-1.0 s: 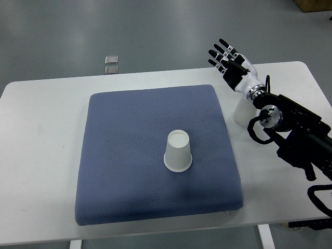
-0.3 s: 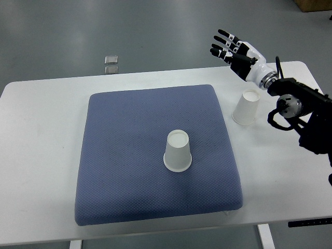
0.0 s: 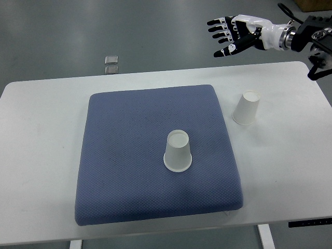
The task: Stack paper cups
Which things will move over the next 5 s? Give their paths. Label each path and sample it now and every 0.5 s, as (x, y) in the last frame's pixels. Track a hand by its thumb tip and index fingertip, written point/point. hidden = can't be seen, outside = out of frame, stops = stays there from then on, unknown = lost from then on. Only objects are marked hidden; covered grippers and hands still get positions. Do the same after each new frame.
white paper cup: (246, 108) (246, 108) (246, 108) (246, 108) (246, 108) (246, 108) (246, 107) (259, 69) (250, 44) (202, 78) (177, 106)
black and white robot hand: (214, 55)/(208, 23) (259, 46)/(239, 18) (268, 74)/(246, 51) (259, 102)/(241, 80) (260, 108)/(244, 86) (258, 110)/(244, 88) (254, 108)/(243, 90) (267, 69)/(255, 52) (260, 42)/(242, 27) (213, 75)/(190, 64) (187, 102)/(164, 92)

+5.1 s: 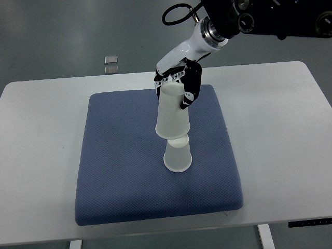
white paper cup: (172, 112) (174, 112) (175, 112) (177, 117) (182, 120) (187, 127) (175, 135) (170, 141) (173, 147) (174, 157) (174, 157)
white paper cup: (178, 151) (178, 151) (178, 151) (178, 151) (178, 151) (178, 151) (174, 156) stops
black and white robot hand: (182, 107)/(158, 98) (184, 109)/(162, 98) (186, 110)/(165, 98) (189, 115)/(169, 102) (193, 119)/(174, 106) (198, 125)/(179, 112) (186, 133)/(167, 121) (181, 140)/(158, 125) (187, 124)/(161, 103) (200, 79)/(180, 60) (220, 58)/(206, 56)

